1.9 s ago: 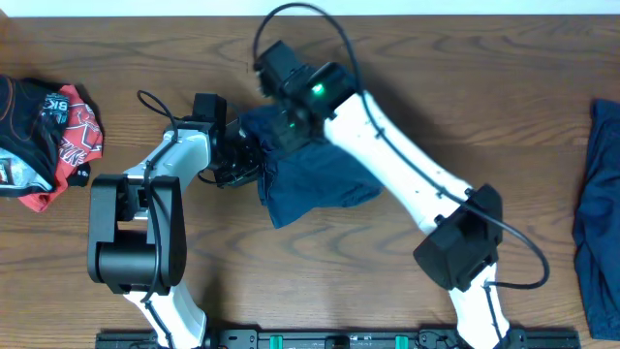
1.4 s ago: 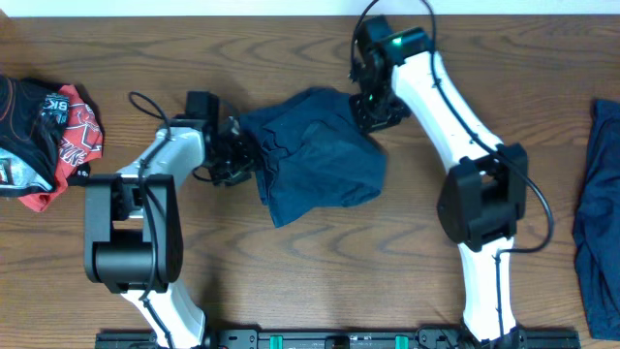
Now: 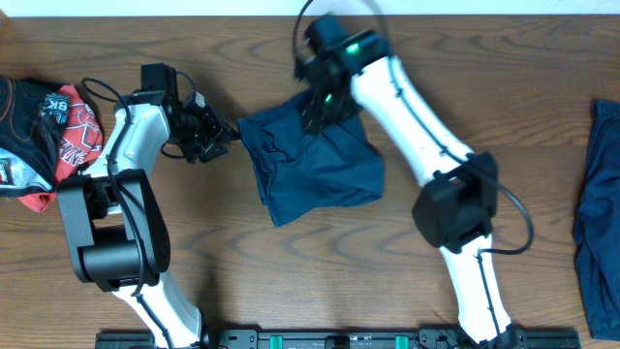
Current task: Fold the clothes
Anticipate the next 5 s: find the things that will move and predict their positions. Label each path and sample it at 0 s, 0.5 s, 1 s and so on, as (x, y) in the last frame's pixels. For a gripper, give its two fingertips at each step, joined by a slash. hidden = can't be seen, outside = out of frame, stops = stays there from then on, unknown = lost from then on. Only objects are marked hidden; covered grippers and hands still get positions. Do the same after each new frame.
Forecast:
navy blue shorts: (313, 157) (313, 157) (313, 157) (313, 157) (313, 157) (308, 160) (304, 163) stops
robot's left gripper: (227, 147)/(239, 136) (227, 147)/(239, 136) (228, 152)/(239, 141) (228, 151)/(239, 140) (228, 153)/(239, 141) (227, 151)/(239, 139) (227, 150)/(239, 139) (225, 147)/(240, 134) (208, 146)/(223, 130) (198, 147)/(213, 129) (198, 147)/(213, 129)
robot's right gripper: (309, 123)/(335, 111) (305, 142)/(326, 131) (303, 148)/(324, 137) (309, 148)/(321, 142) (316, 157)/(316, 157) (280, 198)/(280, 198) (286, 190)/(286, 190) (330, 137)/(330, 137) (284, 194)/(284, 194) (272, 209)/(278, 202) (276, 152)/(302, 133)

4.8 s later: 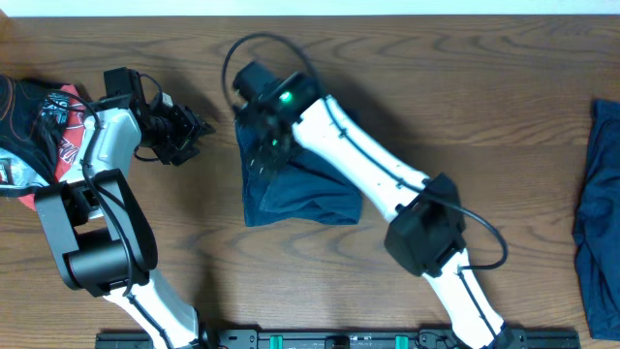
navy blue shorts: (300, 165) (300, 165) (300, 165) (300, 165) (300, 165) (313, 167) stops
robot's left gripper: (198, 147)/(213, 129) (199, 149)/(214, 131) (199, 157)/(217, 137) (210, 164)/(230, 146) (259, 160)/(275, 139) (272, 159)/(278, 141) (271, 162)/(279, 146) (268, 163)/(281, 148) (269, 165)/(282, 159) (269, 166)/(294, 159) (275, 168)/(288, 167)
robot's right gripper: (265, 167)/(291, 143) (275, 152)/(297, 136) (258, 131)/(294, 112) (318, 62)/(366, 43) (319, 87)/(367, 66) (324, 111)/(369, 94) (357, 141)/(378, 136) (342, 170)/(366, 162) (352, 187)/(352, 187) (352, 190)/(352, 190) (349, 191)/(349, 191)

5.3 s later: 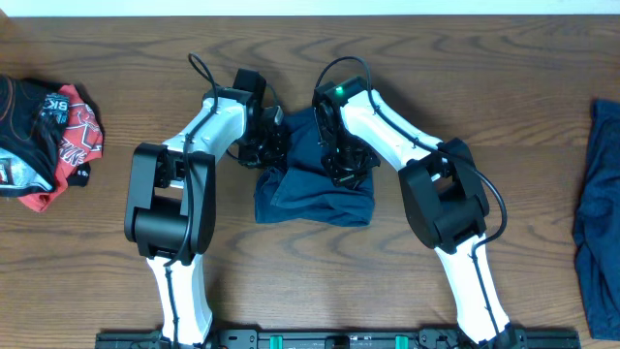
navy blue shorts: (315, 167) (314, 164) (298, 147) (209, 82) (85, 50) (29, 78) (27, 67) (23, 76) (19, 94) (19, 109) (19, 120)
robot's left gripper: (283, 168)/(284, 167) (283, 166)/(285, 166) (272, 139)/(273, 139) (197, 67)/(198, 67) (47, 30)/(48, 29) outside outside outside outside outside outside
robot's right gripper: (349, 191)/(349, 191) (339, 140)/(339, 140) (363, 81)/(363, 81) (362, 94)/(362, 94) (344, 110)/(344, 110) (329, 123)/(329, 123) (329, 124)/(329, 124) (328, 123)/(328, 123) (327, 122)/(327, 122) (317, 125)/(335, 119) (310, 125)/(337, 115)

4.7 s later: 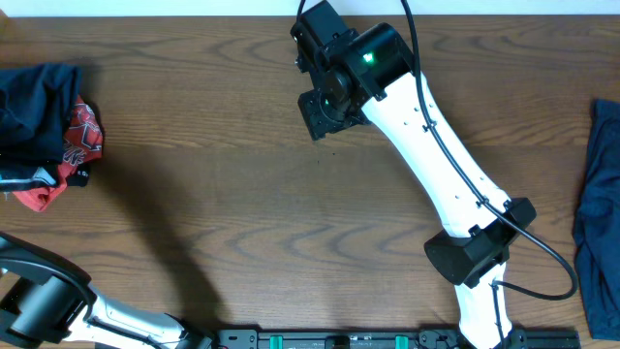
navy blue shorts: (20, 114) (18, 124) (18, 124) (19, 126) (27, 135) stops
robot's left gripper: outside outside outside (13, 138)/(19, 95) (26, 150)/(34, 105) outside outside (2, 69)/(50, 51) (69, 44)/(112, 67) (73, 43)/(109, 63) (93, 40)/(128, 61)
robot's right gripper: (312, 126)/(338, 117) (311, 125)/(337, 115) (314, 127)/(331, 121) (320, 137)/(335, 131) (323, 140)/(337, 134) (304, 141)/(351, 122) (322, 99)/(371, 76) (314, 66)/(364, 43) (318, 64)/(368, 40) (438, 45)/(496, 34) (509, 30)/(572, 36)

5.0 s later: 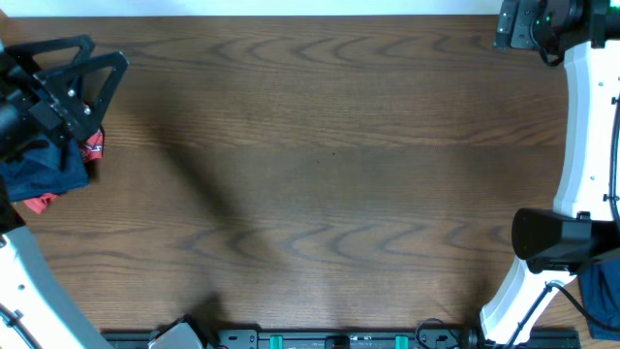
robot's left gripper: (93, 40)/(128, 61) (40, 92)/(97, 68) (109, 97)/(169, 87) (122, 84)/(180, 73) (126, 33)/(181, 18) (196, 32)/(251, 25) (118, 96)/(178, 79) (107, 156)/(163, 137) (124, 195)/(176, 177) (132, 215)/(182, 199) (142, 218)/(189, 202)

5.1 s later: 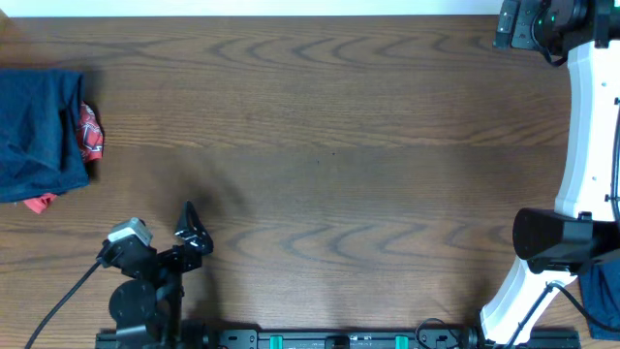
robot's left gripper: (145, 219)/(190, 203) (156, 225)/(197, 206) (161, 229)/(200, 209) (155, 225)/(201, 210) (153, 223)/(203, 215) (153, 224)/(203, 216) (145, 202)/(198, 194) stops

